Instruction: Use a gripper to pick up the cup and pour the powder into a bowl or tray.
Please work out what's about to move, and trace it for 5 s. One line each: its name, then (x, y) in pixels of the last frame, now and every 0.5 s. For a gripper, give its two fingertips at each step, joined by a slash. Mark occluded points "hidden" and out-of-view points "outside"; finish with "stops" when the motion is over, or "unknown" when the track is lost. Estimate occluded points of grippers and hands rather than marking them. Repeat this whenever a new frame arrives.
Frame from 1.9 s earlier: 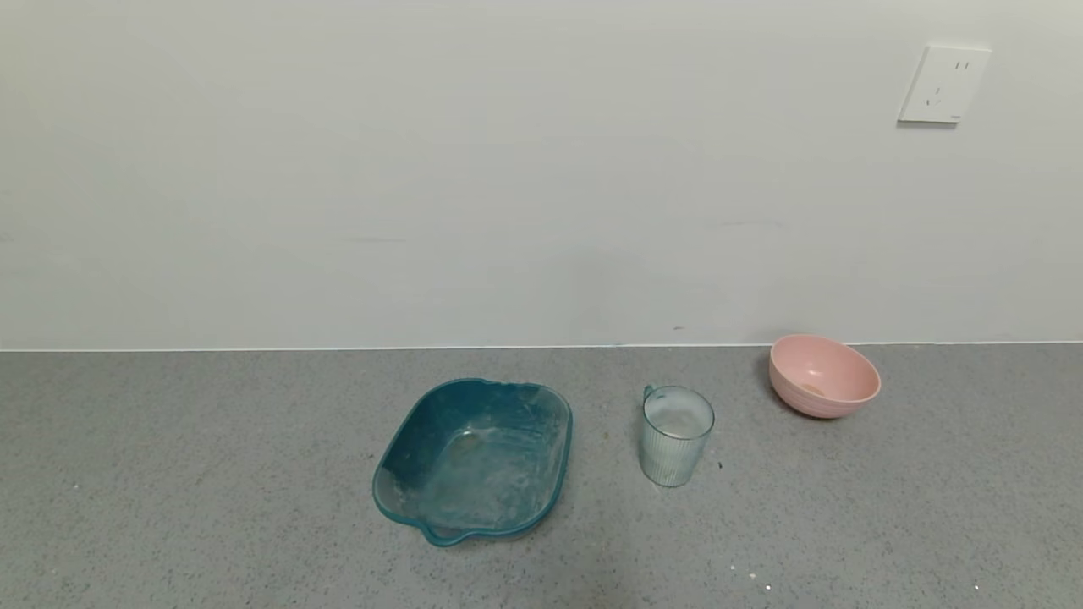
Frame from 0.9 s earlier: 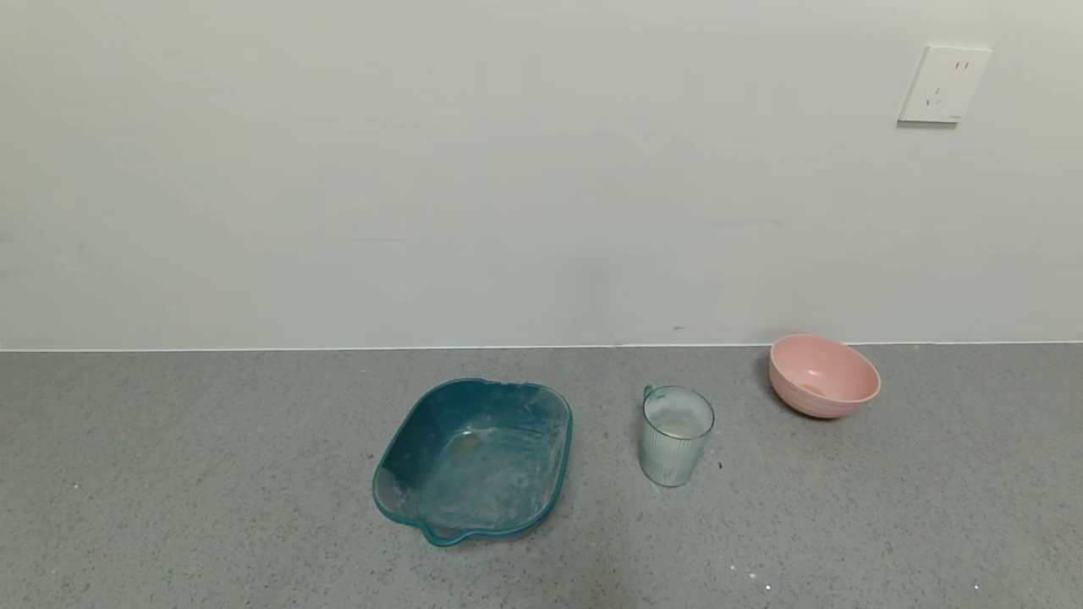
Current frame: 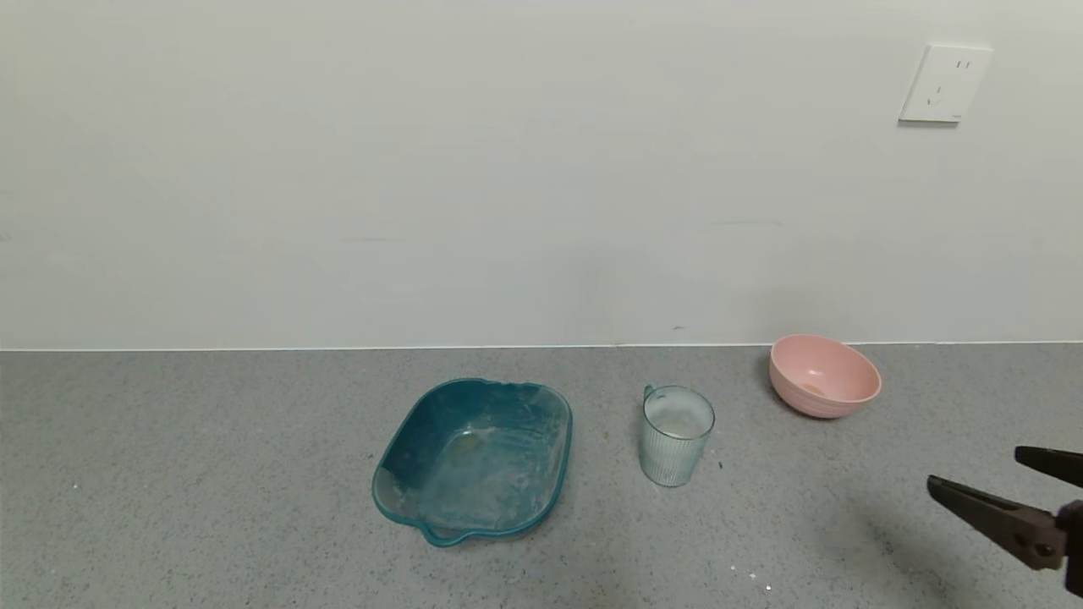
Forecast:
robot's right gripper: (932, 485)/(1016, 454) (791, 507)/(869, 474) (730, 505)/(802, 477) (697, 488)/(767, 466) (679, 484)/(745, 463) (666, 473)/(731, 454) (651, 469)/(715, 450) (646, 461)/(709, 444) (642, 451)/(703, 435) (638, 444)/(698, 429) (641, 441)/(691, 428)

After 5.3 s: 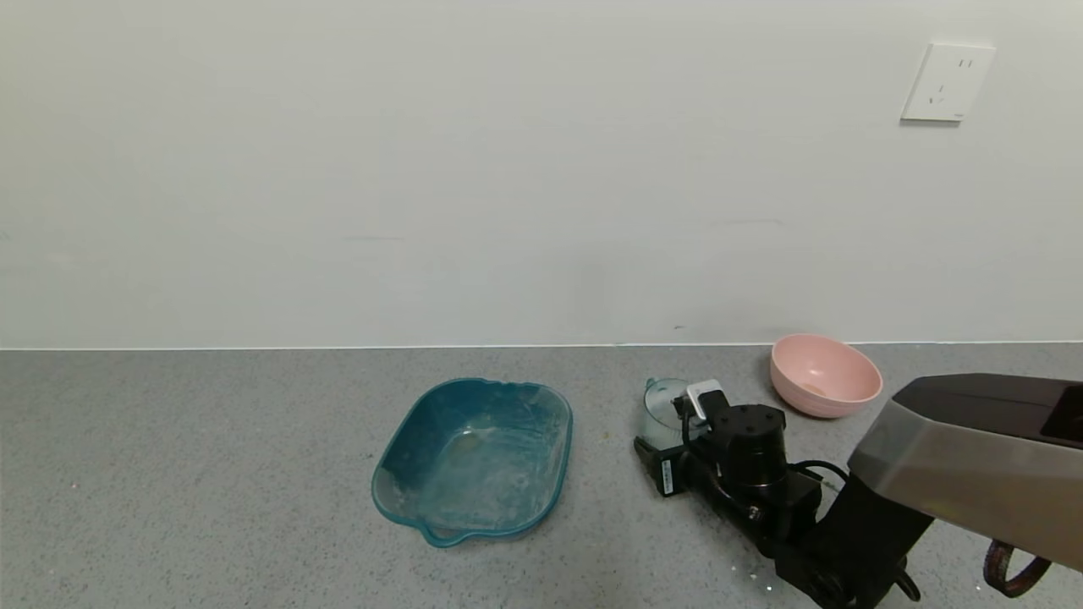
clear ribbed cup: (675, 426) (679, 425) (685, 411) (717, 360) (824, 320) (923, 313) (952, 328) (942, 325) (927, 328) (906, 335) (904, 335)
robot's right gripper: (643, 441)/(690, 429) (645, 440)/(692, 428) (652, 424)/(700, 412) (683, 383)/(735, 370) (779, 338)/(837, 324) (886, 332)/(947, 317) (914, 358)/(970, 337) (915, 351)/(968, 322) (918, 359)/(968, 326) (907, 367)/(951, 329) (909, 369)/(944, 326)

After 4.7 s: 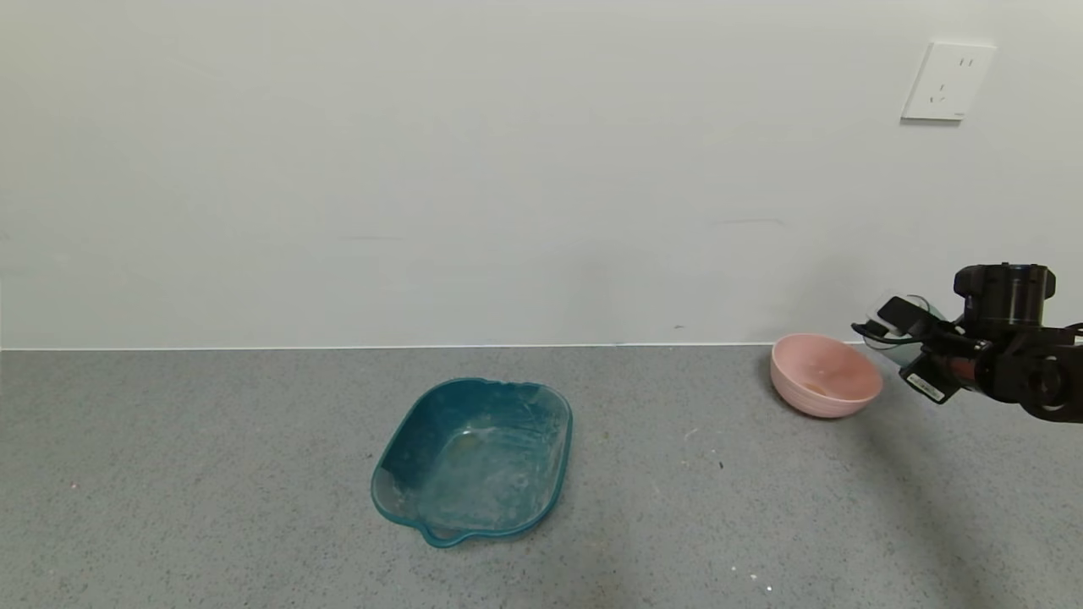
clear ribbed cup: (904, 335) (904, 335) (902, 335) (901, 335) (899, 335) (895, 336) (888, 337) (883, 337) (881, 338) (884, 338) (892, 338)
robot's right gripper: (908, 368)/(949, 328) (914, 366)/(945, 320) (916, 363)/(938, 315) (920, 360)/(934, 310) (926, 351)/(934, 301) (928, 351)/(930, 300) (925, 348)/(921, 297) stops

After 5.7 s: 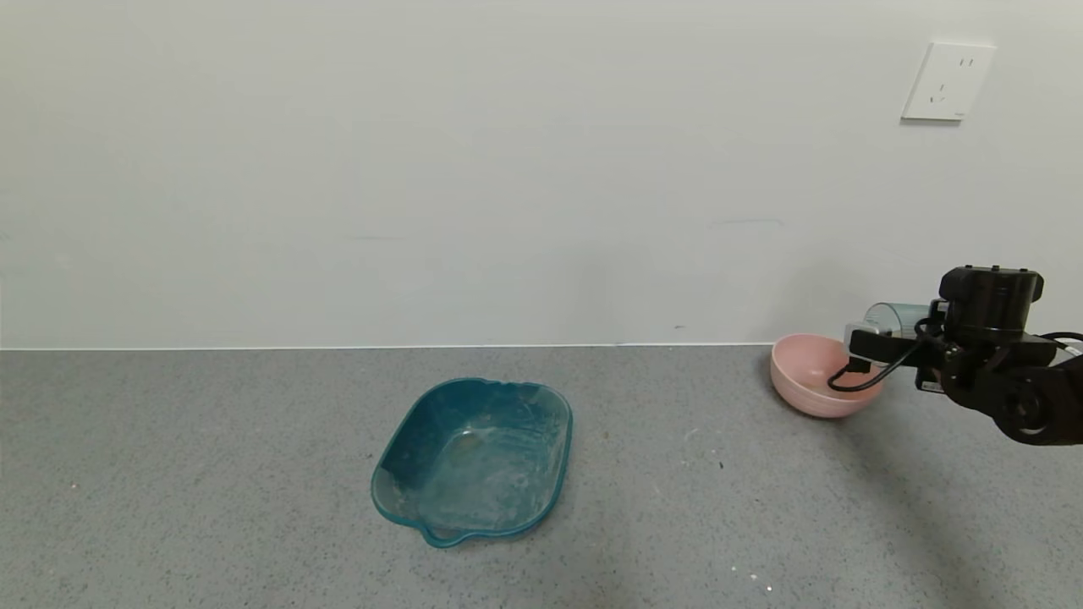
clear ribbed cup: (902, 337) (903, 347) (903, 357) (886, 367) (798, 376) (753, 383) (714, 390) (695, 406) stops
robot's right gripper: (933, 357)/(943, 305) (929, 381)/(965, 335) (920, 386)/(978, 356) (862, 388)/(927, 377) (762, 400)/(822, 393) (710, 384)/(764, 378) (682, 397)/(731, 391) (667, 420)/(714, 411) (663, 424)/(717, 413) (660, 425)/(720, 413) (679, 435)/(745, 418)

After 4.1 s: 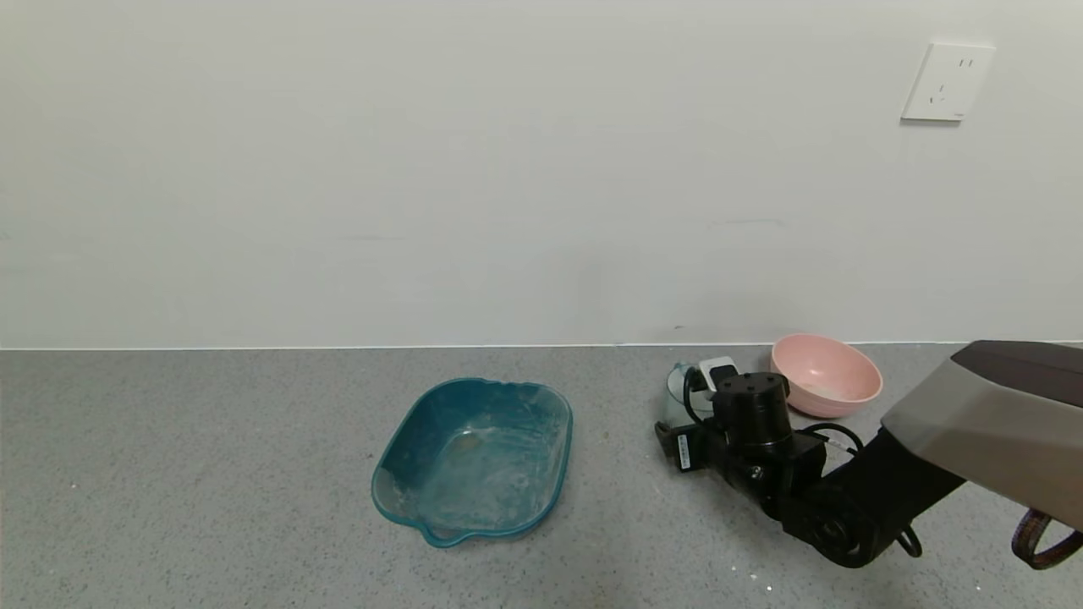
robot's right gripper: (662, 425)/(718, 414) (663, 429)/(724, 415) (691, 436)/(759, 417) (778, 443)/(862, 414) (987, 548)/(1079, 494) outside outside outside outside outside outside

